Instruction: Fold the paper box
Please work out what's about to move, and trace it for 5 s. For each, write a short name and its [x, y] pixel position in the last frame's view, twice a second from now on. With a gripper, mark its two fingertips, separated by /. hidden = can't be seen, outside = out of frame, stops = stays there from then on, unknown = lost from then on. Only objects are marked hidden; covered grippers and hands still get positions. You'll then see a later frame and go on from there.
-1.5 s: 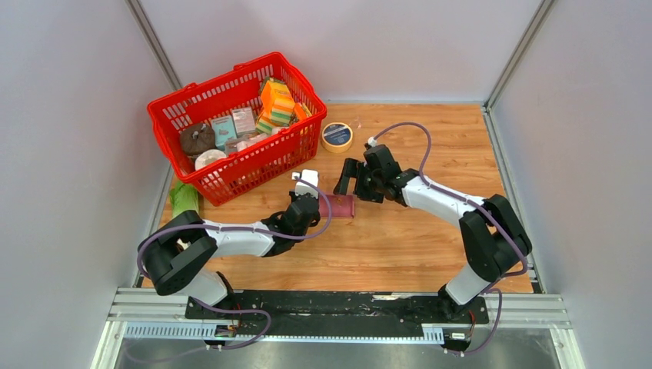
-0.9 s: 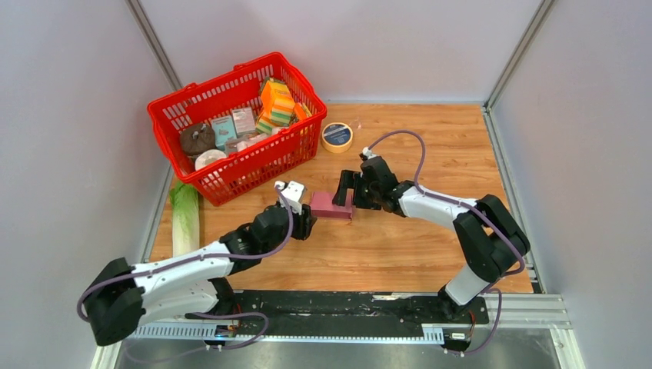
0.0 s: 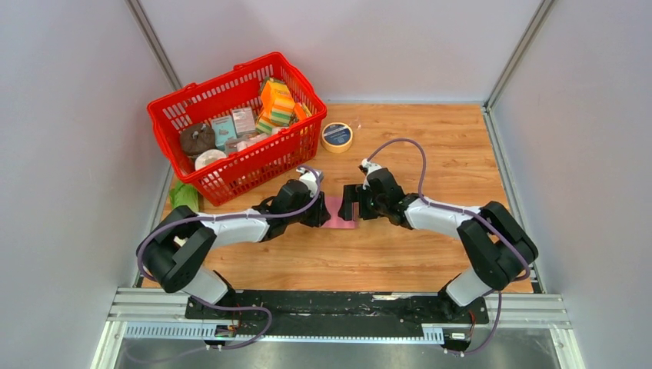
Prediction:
pink paper box: [338, 212] [337, 213] [336, 214] [336, 214] [337, 212] [338, 211] [338, 211] [330, 219] [320, 230] stops
robot's left gripper: [324, 214]/[329, 216] [325, 214]/[330, 216] [326, 215]/[331, 216] [307, 203]/[322, 205] [310, 212]/[325, 210] [317, 213]/[329, 208] [326, 208]/[330, 205] [315, 219]/[319, 215] [306, 235]/[309, 229] [307, 233]/[309, 227] [306, 233]/[309, 222]
robot's right gripper: [339, 214]/[363, 211] [350, 209]/[367, 209] [349, 210]/[353, 211] [354, 208]/[356, 209] [355, 208]/[357, 208] [357, 207]/[359, 208] [359, 207]/[365, 209] [327, 238]/[347, 213] [322, 257]/[333, 228] [313, 242]/[324, 220] [318, 237]/[323, 227]

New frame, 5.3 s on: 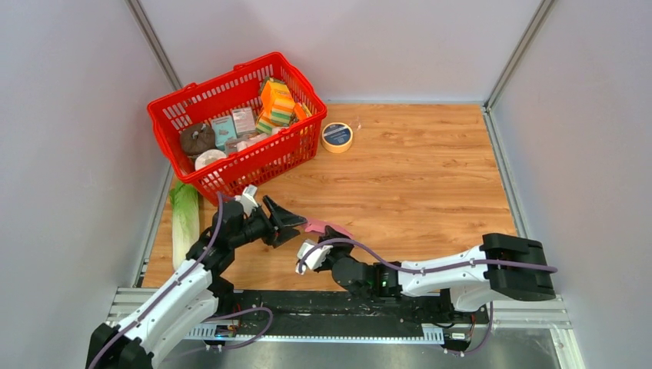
pink paper box: [328, 230] hidden [350, 250] stops
robot's left gripper: [298, 230]/[304, 219] [279, 228]/[289, 226] [296, 220]/[303, 221] [309, 219]/[313, 221] [318, 221]/[325, 225] [325, 225]/[328, 227] [326, 215]/[328, 216] [332, 223]/[333, 224] [328, 222]/[332, 224] [329, 222]/[334, 225] [332, 228]/[334, 229]
robot's right gripper: [322, 235]/[327, 228] [332, 240]/[336, 231] [341, 251]/[348, 240] [346, 255]/[356, 242] [350, 250]/[355, 244] stops

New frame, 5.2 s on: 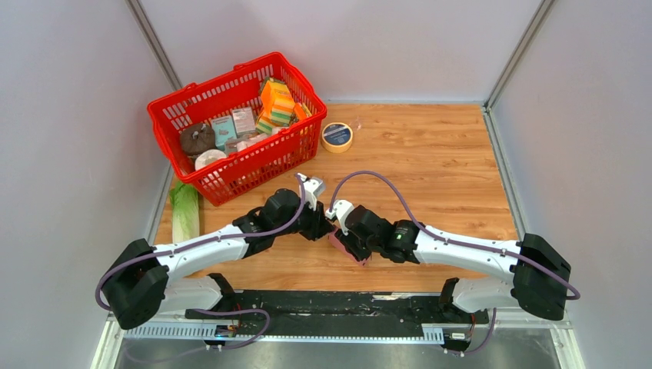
robot's right gripper: [348, 249]/[353, 243] [348, 249]/[352, 244] [347, 250]/[352, 244] [347, 249]/[351, 244] [345, 246]/[349, 241] [343, 243]/[347, 237] [339, 247]/[358, 228] [356, 244]/[375, 234] [364, 246]/[372, 242] [359, 243]/[366, 240] [358, 245]/[362, 244]

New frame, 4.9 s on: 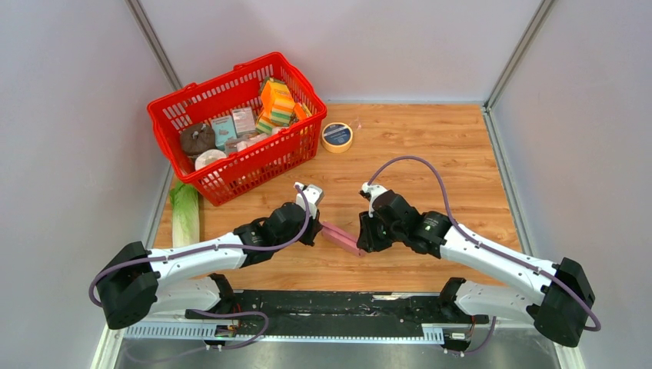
robot's right gripper: [358, 245]/[362, 243] [357, 250]/[370, 246] [359, 250]/[370, 246] [359, 248]/[365, 246] [357, 247]/[365, 244] [357, 245]/[367, 243] [358, 245]/[368, 243] [359, 244]/[364, 244] [357, 244]/[367, 243] [366, 245]/[376, 243] [363, 250]/[371, 248]

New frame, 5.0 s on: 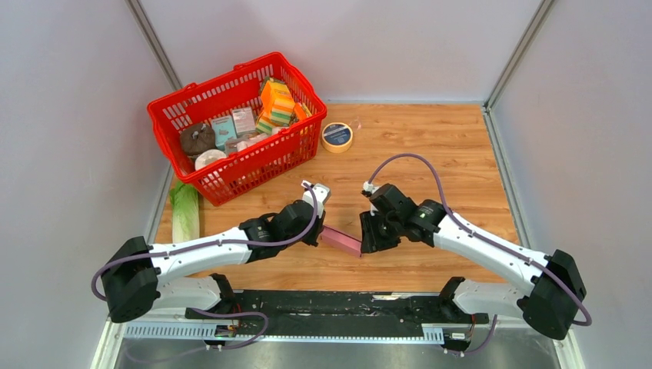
robot's right gripper: [363, 250]/[371, 248] [363, 247]/[367, 246] [364, 245]/[368, 244] [367, 242]/[367, 242] [364, 246]/[364, 246] [365, 244]/[365, 244] [366, 242]/[366, 242] [368, 244]/[368, 244] [355, 243]/[373, 246] [357, 236]/[373, 258] [358, 232]/[364, 258]

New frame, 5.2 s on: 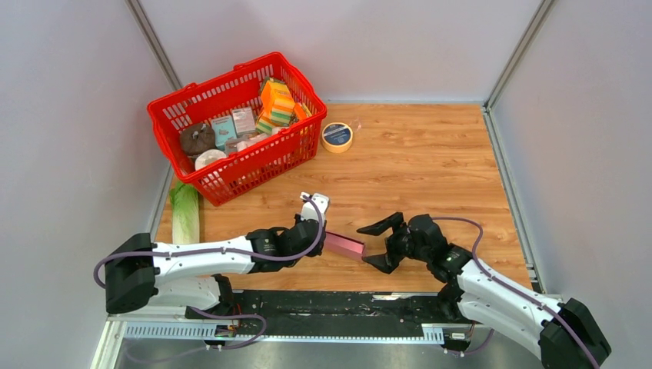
pink paper box: [343, 246] [345, 246] [345, 245] [343, 243] [344, 244] [337, 245] [333, 254] [332, 258] stops
robot's left gripper: [321, 233]/[321, 233] [324, 233]/[324, 233] [322, 235]/[324, 236] [309, 223]/[325, 228] [322, 238]/[333, 235] [313, 238]/[324, 229] [311, 236]/[321, 230] [308, 240]/[310, 240] [310, 252]/[310, 252] [314, 259]/[314, 259] [318, 260]/[318, 260]
robot's right gripper: [358, 231]/[363, 257] [361, 240]/[364, 256] [361, 242]/[365, 254] [361, 238]/[365, 251] [361, 237]/[366, 250] [361, 237]/[367, 249] [350, 231]/[367, 245] [340, 249]/[360, 248] [342, 257]/[353, 257] [340, 262]/[347, 262] [338, 262]/[346, 263]

